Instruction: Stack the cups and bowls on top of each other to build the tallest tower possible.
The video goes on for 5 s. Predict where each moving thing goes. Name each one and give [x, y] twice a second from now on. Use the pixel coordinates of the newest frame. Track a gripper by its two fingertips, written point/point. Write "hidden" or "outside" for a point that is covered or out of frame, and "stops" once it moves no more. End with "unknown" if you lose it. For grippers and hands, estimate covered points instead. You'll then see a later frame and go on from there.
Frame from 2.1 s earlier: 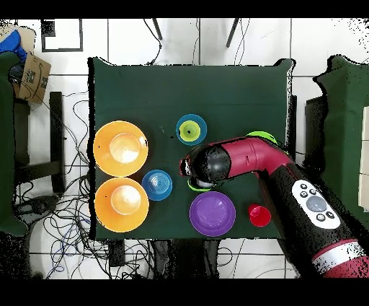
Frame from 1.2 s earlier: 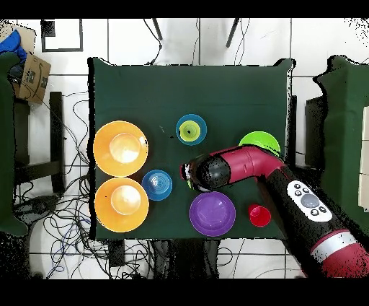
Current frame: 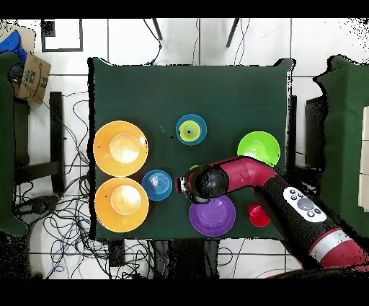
small green bowl: [198, 178] [186, 186] [190, 182] stops
gripper: [180, 184]/[190, 183] [173, 191]/[184, 189] [173, 192]/[183, 191] [173, 192]/[183, 190] [178, 189]/[188, 187] [181, 186]/[192, 184] [180, 190]/[190, 187] [170, 202]/[180, 197] [168, 204]/[177, 198] [173, 201]/[182, 196] [175, 201]/[184, 195]

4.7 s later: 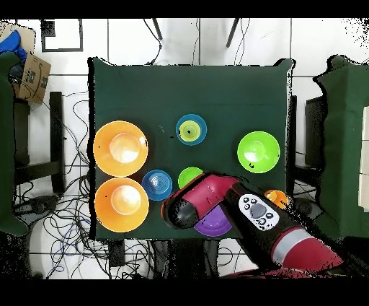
gripper: [174, 200]/[183, 195] [175, 201]/[184, 196] [173, 202]/[183, 196] [170, 205]/[179, 199] [169, 203]/[179, 198] [168, 196]/[178, 191] [169, 189]/[179, 185] [171, 182]/[181, 178] [172, 181]/[182, 177] [174, 183]/[184, 179] [182, 186]/[191, 181]

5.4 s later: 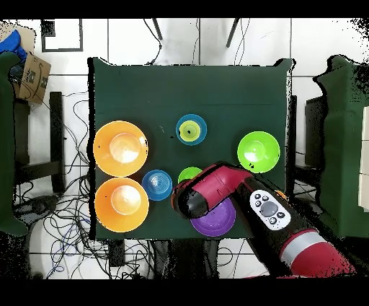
small green bowl: [191, 181] [191, 181] [190, 181] [188, 183] [187, 184] stops
gripper: [185, 186]/[194, 181] [184, 185]/[194, 180] [181, 188]/[190, 183] [180, 191]/[189, 186] [179, 193]/[188, 188] [177, 193]/[187, 188] [175, 193]/[185, 188] [175, 193]/[185, 188] [174, 194]/[183, 189] [170, 199]/[180, 194] [170, 203]/[179, 198]

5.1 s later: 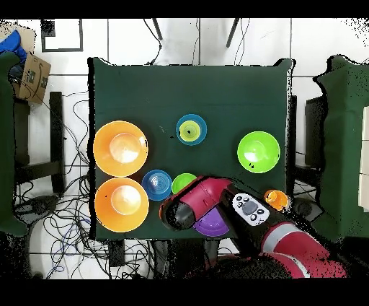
small green bowl: [186, 186] [186, 187] [186, 187] [186, 187] [186, 187] [186, 188] [188, 186] [189, 181] [182, 173] [188, 160] [200, 147]
gripper: [171, 204]/[180, 198] [171, 203]/[180, 197] [171, 202]/[180, 197] [172, 203]/[181, 197] [173, 202]/[181, 197] [177, 198]/[177, 198] [177, 197]/[177, 197] [176, 188]/[176, 188] [167, 177]/[167, 177] [166, 159]/[166, 159] [181, 148]/[181, 148]

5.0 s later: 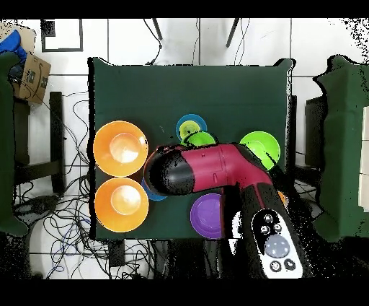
small green bowl: [200, 147] [211, 160] [212, 160] [209, 149] [207, 144] [204, 138] [199, 134] [199, 133] [202, 133] [204, 131] [207, 134]
gripper: [181, 148]/[181, 148] [195, 157]/[195, 157] [196, 157]/[196, 157] [193, 144]/[193, 144] [193, 139]/[193, 139] [191, 132]/[191, 132] [183, 128]/[183, 128] [184, 128]/[184, 128] [187, 128]/[187, 128] [190, 125]/[190, 125] [193, 128]/[193, 128]

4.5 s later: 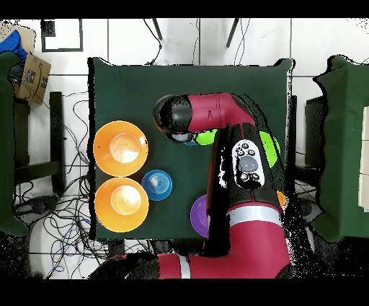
small green bowl: [204, 131] [207, 134] [204, 136] [200, 138] [199, 139] [199, 141] [199, 141] [198, 141] [197, 141] [196, 141] [195, 143]
gripper: [190, 125]/[190, 125] [193, 128]/[193, 128] [189, 130]/[189, 130] [184, 131]/[184, 131] [186, 134]/[186, 134] [186, 134]/[186, 134] [185, 133]/[185, 133] [183, 134]/[183, 134] [184, 133]/[184, 133] [187, 134]/[187, 134] [188, 139]/[188, 139]

